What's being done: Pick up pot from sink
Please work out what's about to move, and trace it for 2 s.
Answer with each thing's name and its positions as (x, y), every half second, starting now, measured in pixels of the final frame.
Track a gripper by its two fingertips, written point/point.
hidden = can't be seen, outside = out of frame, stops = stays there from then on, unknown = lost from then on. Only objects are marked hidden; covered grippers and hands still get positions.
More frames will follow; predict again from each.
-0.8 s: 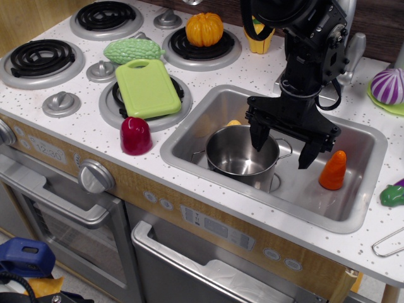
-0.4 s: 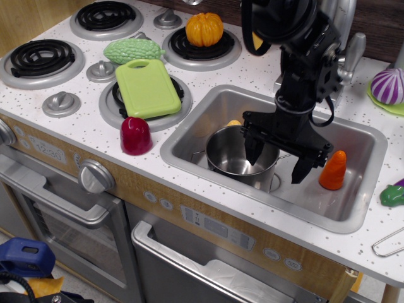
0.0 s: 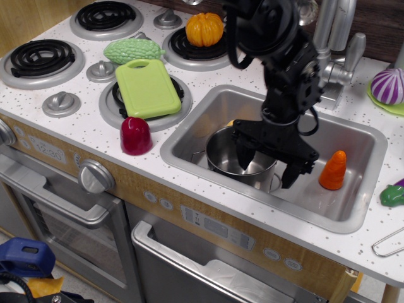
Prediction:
stainless steel pot: (242, 160) (240, 160) (236, 156) (233, 147) (239, 145)
black robot gripper: (244, 169)/(285, 187) (241, 173)/(272, 189) (244, 173)/(264, 185) (257, 167)/(264, 173) (266, 164)/(273, 170)

